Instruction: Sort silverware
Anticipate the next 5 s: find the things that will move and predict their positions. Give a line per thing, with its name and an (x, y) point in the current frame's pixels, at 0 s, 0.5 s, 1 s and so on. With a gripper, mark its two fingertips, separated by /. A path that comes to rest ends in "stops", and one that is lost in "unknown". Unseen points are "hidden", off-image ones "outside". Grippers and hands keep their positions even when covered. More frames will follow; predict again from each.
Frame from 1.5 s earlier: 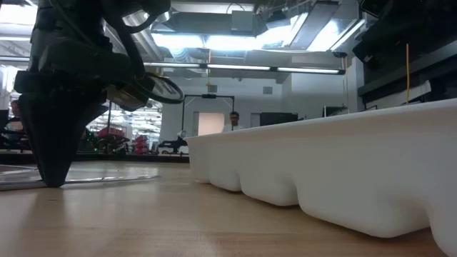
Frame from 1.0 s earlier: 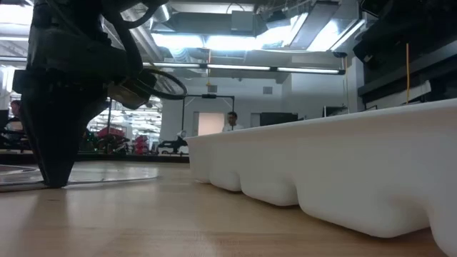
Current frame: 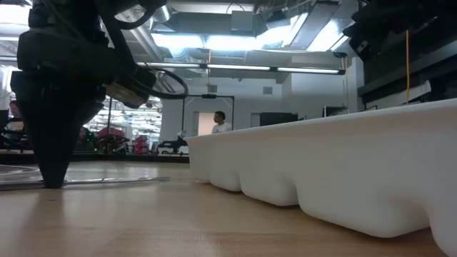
robot's left gripper: (41, 194)/(41, 195) (47, 182)/(47, 182) (50, 181)/(49, 181) (59, 192)/(52, 196) (52, 207)/(49, 209) (54, 197)/(53, 198) (59, 189)/(58, 189) (62, 177)/(62, 177) outside outside outside
robot's right gripper: (355, 16)/(346, 30) (355, 17)/(346, 31) (357, 15)/(348, 29) (333, 1)/(324, 17) outside/(290, 10) (284, 63)/(275, 77) (284, 65)/(275, 79) (284, 65)/(276, 79) (273, 25)/(264, 43) outside outside/(244, 1)

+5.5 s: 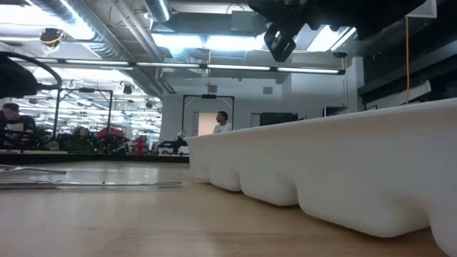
silver table knife: (70, 184) (70, 184) (78, 185) (77, 187) (48, 193) stops
robot's left gripper: outside outside outside outside outside outside (66, 97)/(66, 92) (31, 54)/(29, 51) (11, 96)/(9, 95) outside outside
robot's right gripper: outside (267, 1)/(258, 22) outside/(277, 3) outside/(277, 3) outside/(277, 3) outside/(258, 23) (168, 13)/(177, 35) (79, 100)/(102, 115) (63, 145)/(92, 158) (58, 135)/(89, 149) (131, 90)/(153, 101)

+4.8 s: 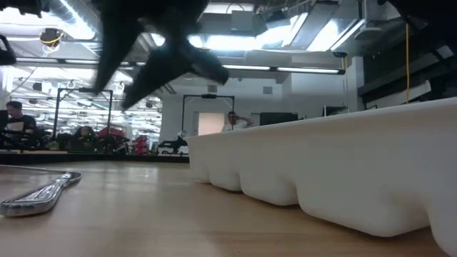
silver table knife: (47, 192) (51, 191) (54, 191) (79, 187) (89, 187) (89, 187) (89, 187) (89, 187) (90, 186) stops
robot's left gripper: outside (21, 140)/(20, 139) (69, 182)/(69, 182) (164, 153)/(165, 152) (123, 122)/(123, 122) (124, 135)/(124, 135) (125, 156)/(125, 155) (107, 163)/(111, 160) (103, 190)/(109, 191) (95, 191)/(96, 192) (102, 192)/(103, 192)
robot's right gripper: (93, 91)/(119, 104) (118, 69)/(143, 86) outside/(162, 12) outside outside outside outside outside outside outside outside

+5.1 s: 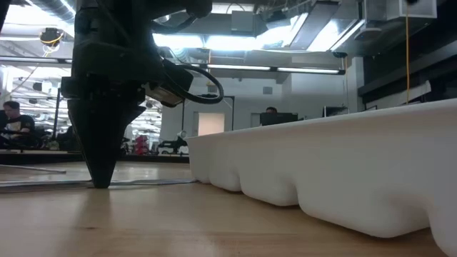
silver table knife: (91, 184) (91, 184) (88, 183) (85, 182) (83, 182) (80, 181) (77, 181) (74, 179) (72, 172) (69, 159) (66, 146)
robot's left gripper: (103, 192)/(104, 193) (106, 192)/(106, 193) (96, 179)/(96, 180) (85, 179)/(85, 180) (74, 187)/(70, 192) (64, 195)/(63, 196) (63, 195)/(62, 197) (68, 179)/(69, 180) (71, 175)/(72, 176) (68, 174)/(69, 175) (60, 150)/(61, 150)
robot's right gripper: outside (399, 24)/(388, 38) (399, 25)/(388, 39) (400, 25)/(388, 39) (400, 25)/(388, 39) (401, 25)/(389, 39) (401, 25)/(389, 39) (401, 25)/(389, 39) (409, 22)/(395, 38) stops

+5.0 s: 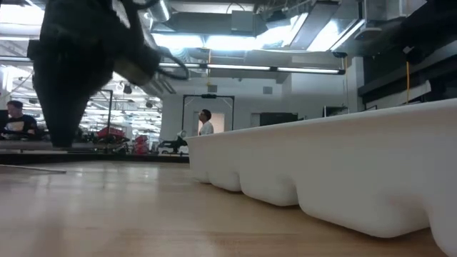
silver table knife: (66, 146) (130, 63) hidden hidden hidden hidden hidden hidden hidden hidden hidden
robot's left gripper: (60, 150)/(61, 150) (159, 73)/(162, 70) (285, 79)/(286, 78) (297, 49)/(301, 40) (276, 26)/outside (190, 8)/outside outside outside outside outside outside
robot's right gripper: (409, 22)/(395, 38) (408, 23)/(394, 38) (408, 21)/(394, 36) (407, 23)/(395, 40) outside/(384, 4) (334, 17)/(335, 50) (239, 89)/(255, 113) (261, 160)/(283, 176) (248, 175)/(270, 191) (244, 144)/(247, 147) (253, 83)/(254, 84)

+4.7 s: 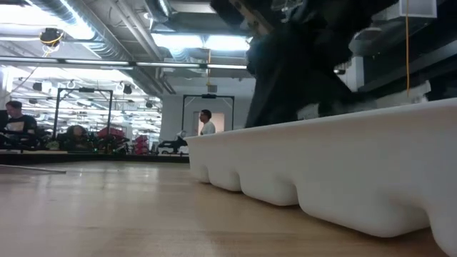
silver spoon: hidden hidden (258, 86) (250, 121) hidden hidden hidden hidden hidden hidden hidden
robot's left gripper: outside outside outside outside (89, 16)/(87, 10) (92, 19)/(91, 13) (93, 21)/(92, 15) (92, 33)/(90, 29) stops
robot's right gripper: (246, 135)/(247, 137) (279, 63)/(279, 63) (274, 102)/(274, 102) (277, 125)/(277, 125) (292, 142)/(293, 143) (287, 140)/(294, 145) (274, 103)/(279, 108) (258, 129)/(264, 132) (282, 147)/(288, 149) (296, 149)/(303, 150) (309, 101)/(316, 102)

